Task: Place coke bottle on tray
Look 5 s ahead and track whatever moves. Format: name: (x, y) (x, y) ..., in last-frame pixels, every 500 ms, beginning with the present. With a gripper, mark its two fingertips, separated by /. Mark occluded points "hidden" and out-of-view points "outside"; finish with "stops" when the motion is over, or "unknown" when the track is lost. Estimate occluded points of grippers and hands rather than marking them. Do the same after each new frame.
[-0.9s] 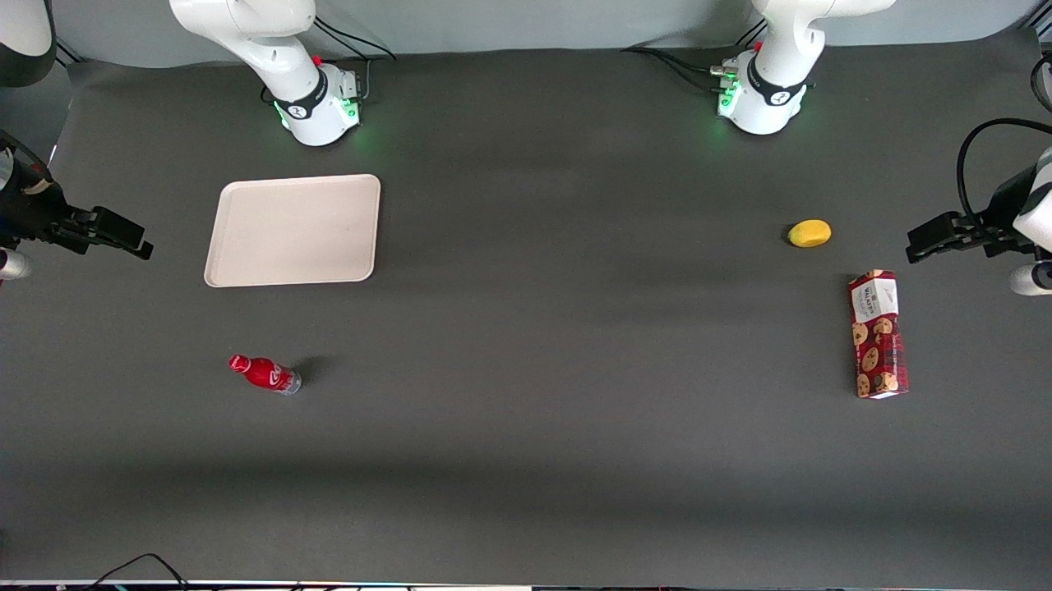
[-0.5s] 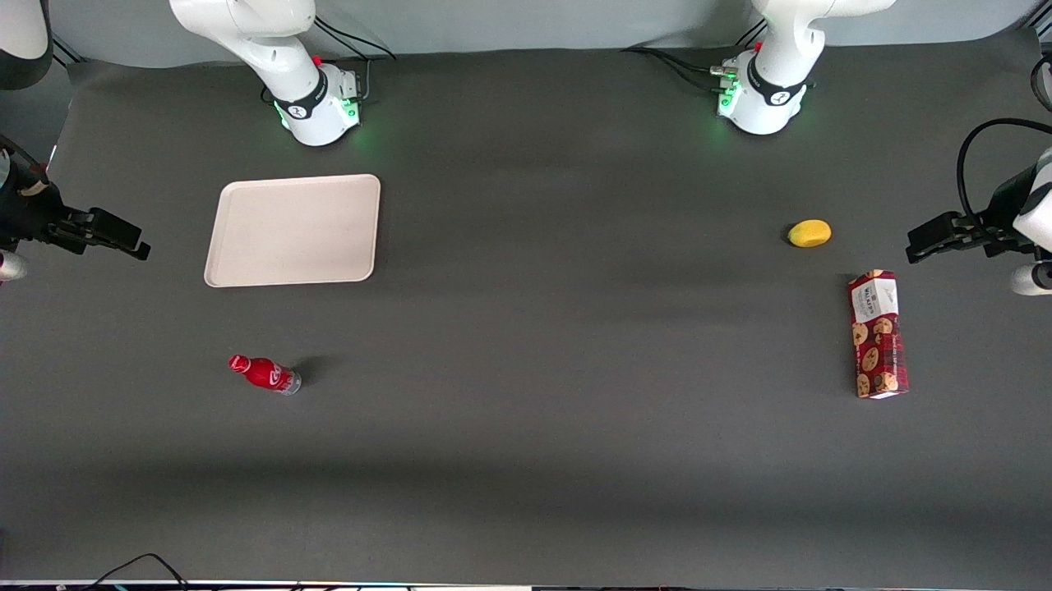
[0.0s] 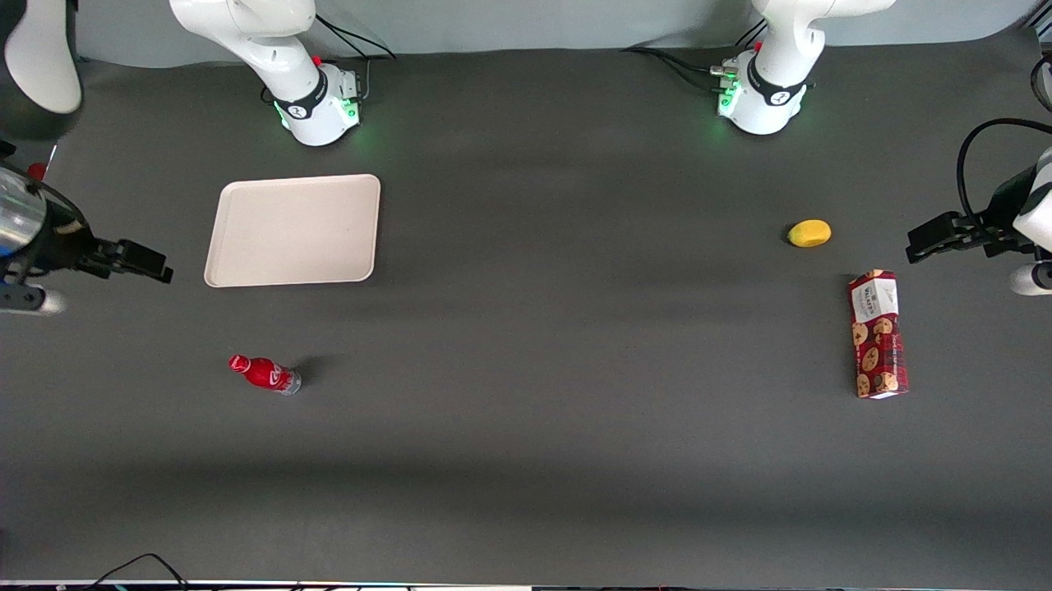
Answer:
red coke bottle: (268, 374) (268, 374) (268, 374) (268, 374) (268, 374) (268, 374) (268, 374) (268, 374) (253, 364) (215, 334) (186, 306)
gripper: (111, 271)/(167, 276) (164, 341)/(215, 343) (207, 362)/(254, 364) (225, 362)/(270, 362) (216, 366)/(263, 364) (215, 366)/(262, 364) (219, 368)/(265, 364) (234, 369)/(258, 367) (236, 370)/(252, 369) (155, 317)/(175, 314) (144, 308)/(164, 305)

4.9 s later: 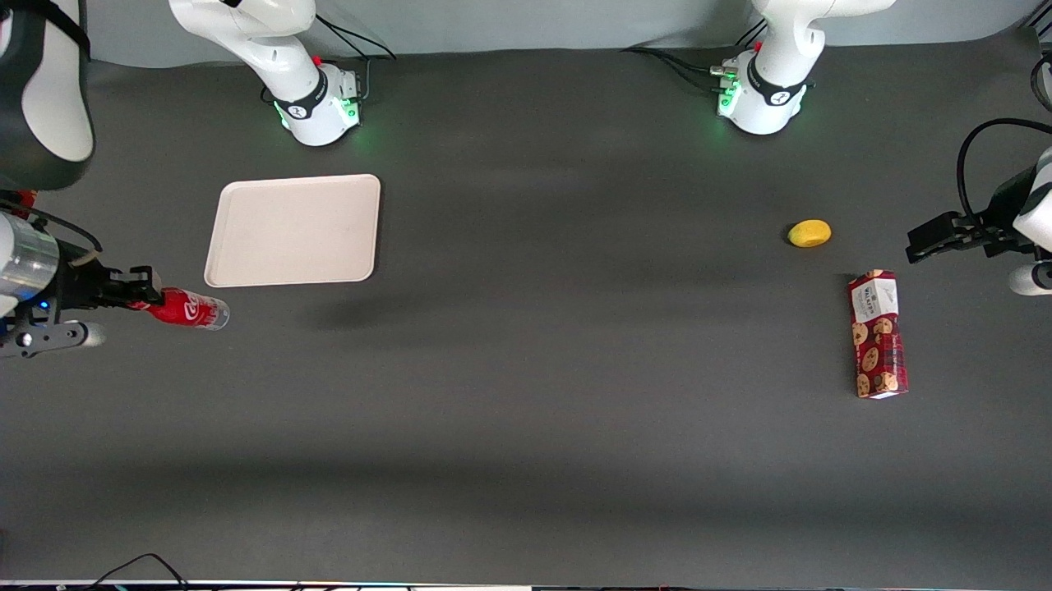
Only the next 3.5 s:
red coke bottle: (186, 309) (186, 293) (191, 249) (197, 246) (203, 242) stops
gripper: (141, 303)/(162, 300) (150, 289)/(167, 287) (161, 239)/(176, 238) (165, 230)/(179, 229) (171, 233)/(185, 232) (125, 234)/(169, 232) (91, 243)/(146, 238) (99, 274)/(159, 268)

